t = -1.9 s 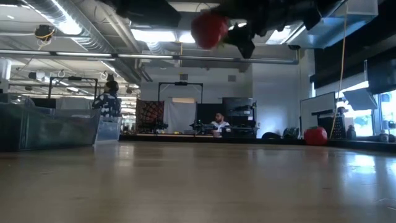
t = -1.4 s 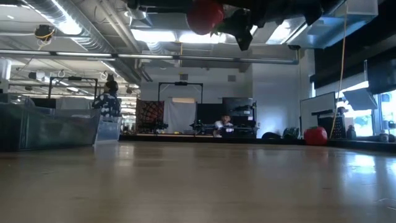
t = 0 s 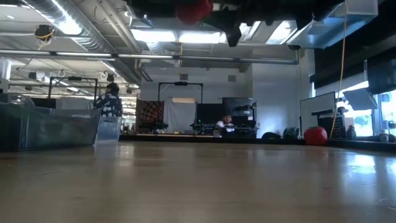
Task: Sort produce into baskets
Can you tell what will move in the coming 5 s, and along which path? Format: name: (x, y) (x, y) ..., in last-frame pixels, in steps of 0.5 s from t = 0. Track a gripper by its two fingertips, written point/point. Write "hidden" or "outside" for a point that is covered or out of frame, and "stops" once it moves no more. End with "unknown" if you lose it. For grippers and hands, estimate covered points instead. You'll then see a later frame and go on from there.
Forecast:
red tomato: (194, 7) (194, 7) (173, 7) (130, 44) (105, 74) (93, 95) (91, 103) (94, 126) (95, 131) stops
robot's left gripper: (187, 13)/(196, 1) (190, 8)/outside (171, 11)/(177, 2) (125, 44)/(135, 40) (97, 76)/(111, 76) (85, 93)/(100, 97) (83, 101)/(98, 109) (88, 95)/(104, 101) (111, 82)/(125, 82) stops
robot's right gripper: outside/(197, 16) outside/(197, 17) (237, 31)/(236, 50) (259, 96)/(264, 99) (262, 129)/(266, 126) (262, 138)/(266, 135) (261, 138)/(265, 134) (258, 137)/(263, 134) (275, 111)/(280, 103) (295, 104)/(301, 95) (296, 107)/(304, 98)

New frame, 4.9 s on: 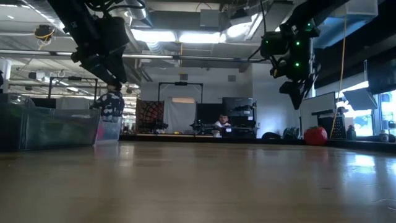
red tomato: (316, 136) (316, 136) (316, 136) (316, 136) (319, 136) (324, 136) stops
robot's right gripper: (297, 106)/(304, 97) (300, 114)/(312, 103) (304, 122)/(314, 110) (306, 131)/(316, 120) (307, 140)/(319, 130) (312, 138)/(320, 132) (311, 131)/(321, 123) (311, 132)/(321, 122) (312, 125)/(322, 116) (319, 137)/(327, 125) (322, 137)/(326, 130)

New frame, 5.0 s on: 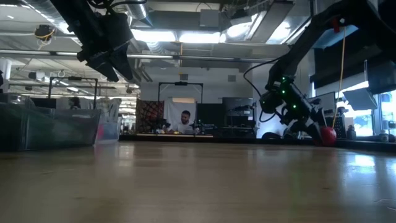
red tomato: (325, 136) (312, 127) (266, 106) (217, 73) (201, 53) (189, 34) (173, 29) (153, 52) (132, 75) (117, 94) (112, 106)
robot's left gripper: (118, 81)/(131, 79) (134, 71)/(144, 67) (146, 57)/(153, 51) (168, 51)/(173, 49) (178, 30)/(184, 31) (180, 14)/(185, 15) (179, 11)/(184, 10) (164, 47)/(173, 47) (128, 78)/(140, 80) (109, 90)/(123, 93) (97, 104)/(113, 106)
robot's right gripper: (322, 138)/(326, 130) (309, 127)/(315, 123) (261, 103)/(267, 108) (214, 69)/(216, 80) (186, 23)/(185, 41) (176, 7)/(176, 27) (207, 20)/(205, 47) (258, 80)/(263, 80) (261, 110)/(266, 105) (259, 115)/(265, 110) (257, 114)/(263, 109)

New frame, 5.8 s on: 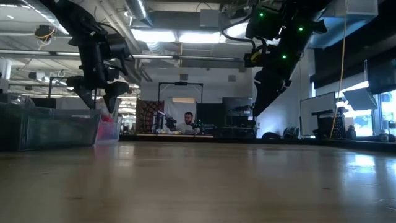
green cucumber: hidden hidden hidden hidden hidden hidden hidden hidden hidden (303, 80) (265, 66)
robot's left gripper: (93, 108)/(111, 113) (113, 91)/(130, 92) (141, 67)/(152, 56) (142, 64)/(149, 43) (145, 54)/(149, 27) (145, 54)/(149, 26) (146, 54)/(150, 27) (146, 55)/(150, 34) (153, 48)/(155, 24) (186, 44)/(191, 23) (214, 41)/(220, 19)
robot's right gripper: (256, 113)/(262, 109) (253, 112)/(259, 107) (263, 114)/(267, 114) (335, 90)/(321, 98) outside outside outside outside (364, 92)/(359, 91) (289, 66)/(287, 67) (258, 54)/(258, 55)

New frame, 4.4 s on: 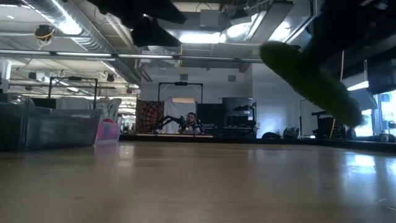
green cucumber: (311, 83) (273, 69) (258, 59) (254, 55) (222, 55) (123, 56) (56, 69) (51, 85) (51, 94) (52, 95) (52, 105)
robot's left gripper: (180, 45)/(184, 23) (209, 43)/(214, 21) (231, 38)/(241, 13) (237, 30)/(241, 20) (213, 28)/(216, 19) (126, 35)/(128, 26) (61, 52)/(65, 45) (60, 70)/(64, 66) (63, 75)/(71, 72) (67, 65)/(71, 56) (57, 89)/(60, 86)
robot's right gripper: (300, 71)/(298, 71) (263, 57)/(262, 58) (251, 47)/(251, 48) (248, 41)/(247, 42) (295, 25)/(285, 39) (310, 62)/(303, 66) (309, 69)/(303, 72) stops

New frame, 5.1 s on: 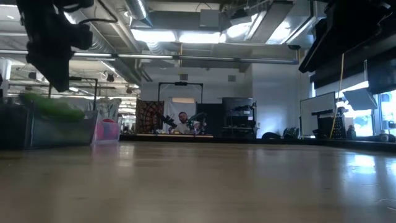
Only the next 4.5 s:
robot's left gripper: (62, 91)/(65, 90) (84, 82)/(87, 79) (131, 50)/(132, 42) (132, 60)/(131, 53) (132, 60)/(131, 53) (132, 60)/(131, 53) (132, 59)/(131, 52) (138, 56)/(137, 43) (163, 37)/(158, 21) (187, 4)/(182, 2)
robot's right gripper: (310, 69)/(303, 72) (308, 68)/(301, 71) (367, 86)/(357, 82) outside outside outside outside (334, 115)/(330, 113) (245, 68)/(246, 70) (206, 12)/(207, 19)

